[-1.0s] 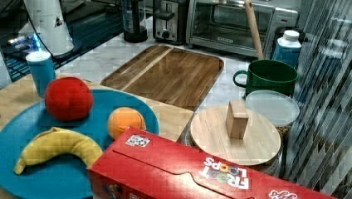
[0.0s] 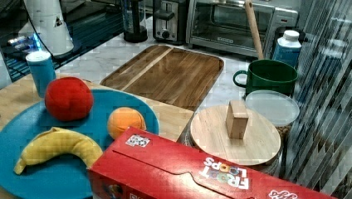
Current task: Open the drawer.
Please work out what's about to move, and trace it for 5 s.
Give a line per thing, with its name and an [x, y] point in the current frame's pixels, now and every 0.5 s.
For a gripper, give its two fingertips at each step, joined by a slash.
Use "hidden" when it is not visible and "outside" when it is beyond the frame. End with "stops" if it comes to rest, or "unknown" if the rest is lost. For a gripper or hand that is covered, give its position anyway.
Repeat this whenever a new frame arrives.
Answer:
black robot gripper: outside outside [134, 38]/[154, 24] [127, 49]/[148, 35] [121, 59]/[143, 47] [116, 73]/[137, 61] [111, 90]/[131, 77] [109, 97]/[130, 86] [108, 101]/[130, 91] [109, 100]/[134, 91] [125, 92]/[149, 84]

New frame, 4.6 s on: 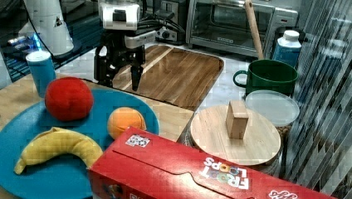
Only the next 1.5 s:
wooden drawer: hidden hidden [122, 95] [135, 84]
black robot gripper: [109, 99]/[135, 91] [129, 91]/[152, 82] [147, 81]/[167, 74] [161, 71]/[178, 65]

